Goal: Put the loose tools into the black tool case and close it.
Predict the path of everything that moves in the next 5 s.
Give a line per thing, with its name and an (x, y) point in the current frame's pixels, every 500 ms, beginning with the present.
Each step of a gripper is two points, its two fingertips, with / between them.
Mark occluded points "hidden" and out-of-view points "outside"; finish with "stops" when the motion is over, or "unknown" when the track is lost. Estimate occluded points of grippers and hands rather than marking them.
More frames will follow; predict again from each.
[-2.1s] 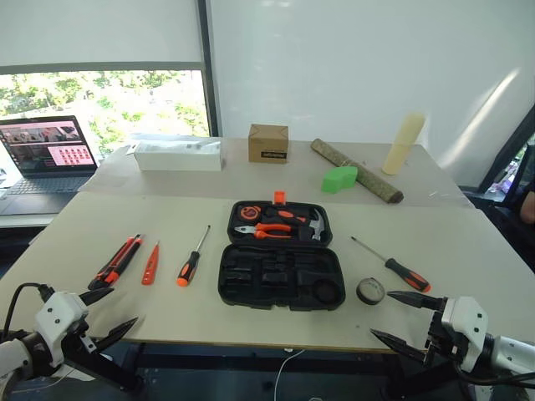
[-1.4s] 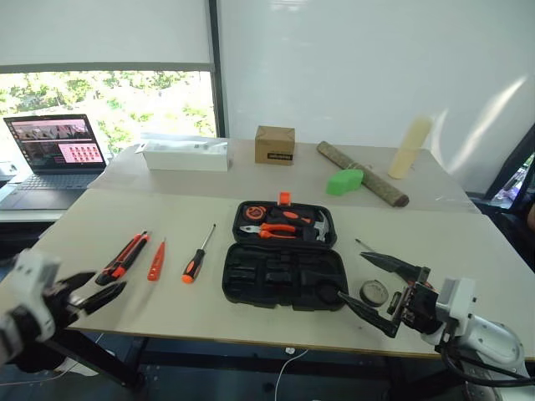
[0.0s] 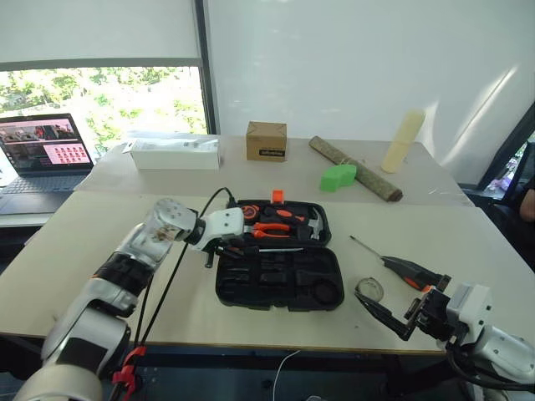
black and orange Phillips screwdriver: (398, 269) (398, 269) (398, 269) (398, 269) (398, 269) (398, 269) (398, 269) (400, 270) (384, 268) (336, 261) (298, 257)
left gripper: (253, 247)/(249, 255) (257, 251)/(253, 256) (263, 242)/(260, 248) (267, 239)/(265, 245) (269, 244)/(268, 249) (265, 243)/(264, 251) (232, 237)/(233, 261) (201, 261)/(205, 296) (205, 264)/(211, 300) (200, 268)/(206, 303) (198, 268)/(204, 302)
right gripper: (380, 256)/(354, 292) (384, 262)/(355, 296) (380, 266)/(352, 301) (375, 268)/(348, 303) (371, 268)/(344, 302) (386, 277)/(357, 308) (446, 298)/(411, 322) (443, 273)/(414, 288) (394, 263)/(380, 274) (345, 257)/(338, 266) (306, 253)/(304, 262)

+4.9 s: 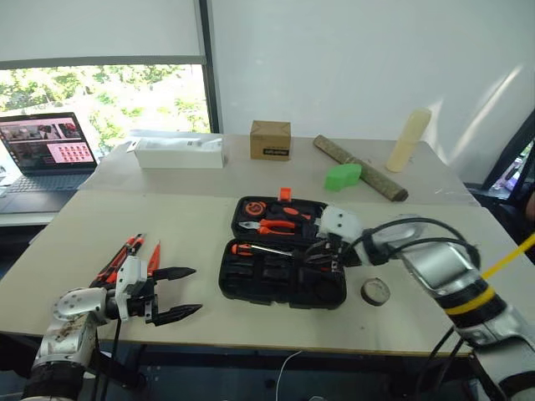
black and orange Phillips screwdriver: (298, 256) (299, 261) (298, 264) stops
orange voltage tester pen: (151, 265) (151, 265) (151, 265) (151, 265) (151, 265) (151, 265) (151, 265) (151, 265) (155, 266) (181, 231) (229, 247)
left gripper: (196, 271)/(202, 306) (202, 256)/(213, 289) (205, 250)/(219, 281) (204, 248)/(220, 277) (205, 246)/(221, 276) (142, 267)/(168, 287) (67, 303)/(105, 309) (155, 258)/(160, 262) (160, 262)/(159, 278) (180, 226)/(188, 232) (225, 242)/(228, 252)
right gripper: (306, 251)/(304, 261) (308, 257)/(305, 266) (306, 260)/(303, 268) (293, 250)/(292, 257) (288, 257)/(287, 262) (307, 239)/(302, 259) (354, 257)/(343, 296) (348, 244)/(336, 286) (345, 240)/(331, 280) (354, 245)/(339, 287) (359, 250)/(342, 291)

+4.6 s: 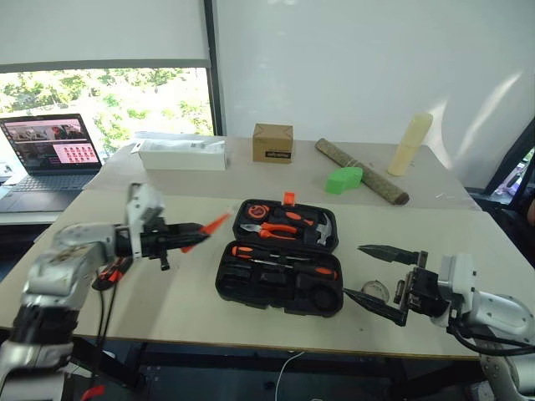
orange voltage tester pen: (206, 232) (234, 251) (257, 267) stops
orange and black utility knife: (116, 263) (116, 263) (116, 263) (116, 263) (116, 263) (116, 263) (116, 263) (116, 263) (116, 263) (116, 264) (165, 258)
left gripper: (203, 226)/(210, 236) (231, 246)/(233, 256) (254, 263)/(252, 272) (253, 261)/(250, 273) (257, 255)/(255, 264) (262, 255)/(259, 261) (263, 261)/(260, 267) (154, 270)/(177, 280) (76, 269)/(116, 277) (104, 262)/(124, 267) (169, 253)/(173, 264)
right gripper: (358, 247)/(343, 289) (359, 251)/(342, 292) (359, 253)/(340, 294) (356, 255)/(337, 295) (353, 256)/(336, 296) (353, 256)/(335, 296) (353, 256)/(335, 296) (349, 256)/(331, 296) (344, 253)/(326, 293) (339, 253)/(322, 294) (343, 263)/(329, 307)

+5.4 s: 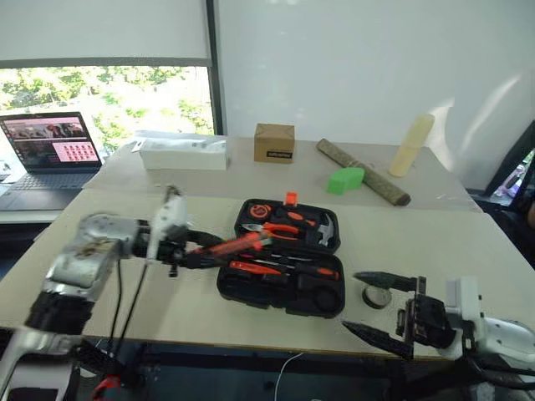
orange and black utility knife: (229, 249) (263, 285) (267, 287) (271, 292) (269, 292) (267, 293) stops
roll of black tape: (372, 292) (372, 292) (372, 292) (372, 292) (372, 292) (372, 292) (372, 292) (372, 292) (375, 294) (365, 296) (329, 293)
left gripper: (224, 241)/(226, 261) (255, 282)/(257, 295) (259, 281)/(259, 295) (288, 243)/(284, 249) (277, 274)/(274, 279) (270, 279)/(267, 285) (265, 274)/(262, 281) (228, 245)/(227, 267) (205, 266)/(205, 303) (213, 271)/(213, 312) (221, 277)/(220, 320)
right gripper: (353, 275)/(341, 322) (365, 287)/(352, 328) (366, 292)/(351, 333) (356, 282)/(343, 322) (356, 279)/(342, 318) (358, 282)/(344, 321) (381, 295)/(364, 331) (424, 315)/(405, 350) (385, 287)/(375, 316) (359, 296)/(355, 311) (323, 293)/(318, 307)

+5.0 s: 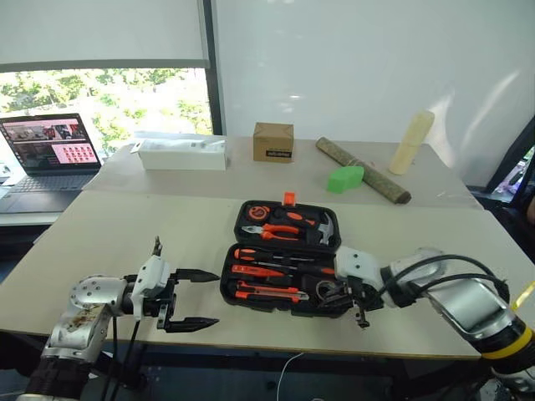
black tool case: (283, 261) (283, 261) (283, 261) (283, 261) (285, 263) (277, 264) (277, 267) (279, 269) (283, 276) (279, 274) (277, 274)
black and orange flathead screwdriver: (264, 257) (264, 257) (264, 257) (264, 257) (265, 261) (258, 261) (259, 262) (260, 264) (263, 272) (260, 270) (258, 270)
black and orange Phillips screwdriver: (301, 270) (301, 270) (301, 270) (301, 270) (303, 271) (297, 274) (296, 275) (298, 277) (302, 285) (298, 283) (296, 283)
orange voltage tester pen: (256, 272) (256, 272) (256, 272) (256, 272) (257, 277) (249, 275) (249, 277) (251, 280) (254, 289) (251, 287) (248, 288)
orange and black utility knife: (264, 294) (264, 294) (264, 294) (264, 294) (268, 297) (257, 295) (258, 299) (259, 302) (264, 312) (261, 310) (258, 311)
roll of black tape: (329, 293) (329, 295) (328, 297) (328, 297) (332, 297) (323, 302) (320, 305) (323, 308) (331, 316) (327, 314) (325, 315)
left gripper: (221, 277)/(220, 320) (214, 271)/(216, 311) (199, 256)/(206, 292) (201, 249)/(204, 253) (222, 273)/(222, 279) (209, 284)/(209, 290) (201, 268)/(202, 273) (222, 254)/(223, 259) (223, 264)/(224, 269) (218, 239)/(218, 243) (228, 242)/(228, 247)
right gripper: (323, 293)/(318, 307) (332, 291)/(330, 310) (353, 281)/(353, 317) (361, 269)/(357, 274) (346, 270)/(346, 276) (342, 284)/(341, 289) (348, 274)/(345, 277) (337, 258)/(335, 262) (338, 267)/(336, 271) (325, 250)/(325, 255) (323, 245)/(323, 251)

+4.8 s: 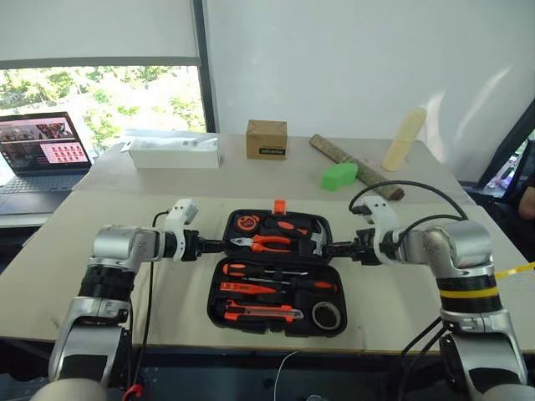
black tool case: (278, 274) (275, 274) (274, 263) (286, 287) (286, 300) (285, 303) (282, 296) (271, 277) stops
left gripper: (228, 243)/(228, 248) (228, 240)/(228, 245) (220, 236)/(220, 241) (217, 259)/(219, 263) (197, 256)/(204, 274) (208, 254)/(213, 270) (236, 256)/(236, 261) (237, 241)/(237, 245) (251, 241)/(251, 246) (267, 252)/(266, 257) (267, 253)/(267, 258)
right gripper: (324, 246)/(324, 252) (322, 243)/(322, 250) (328, 238)/(328, 244) (347, 255)/(342, 261) (368, 267)/(360, 286) (356, 300)/(350, 317) (324, 325)/(322, 330) (321, 287)/(317, 294) (320, 285)/(306, 302) (308, 287)/(291, 303) (304, 293)/(291, 303)

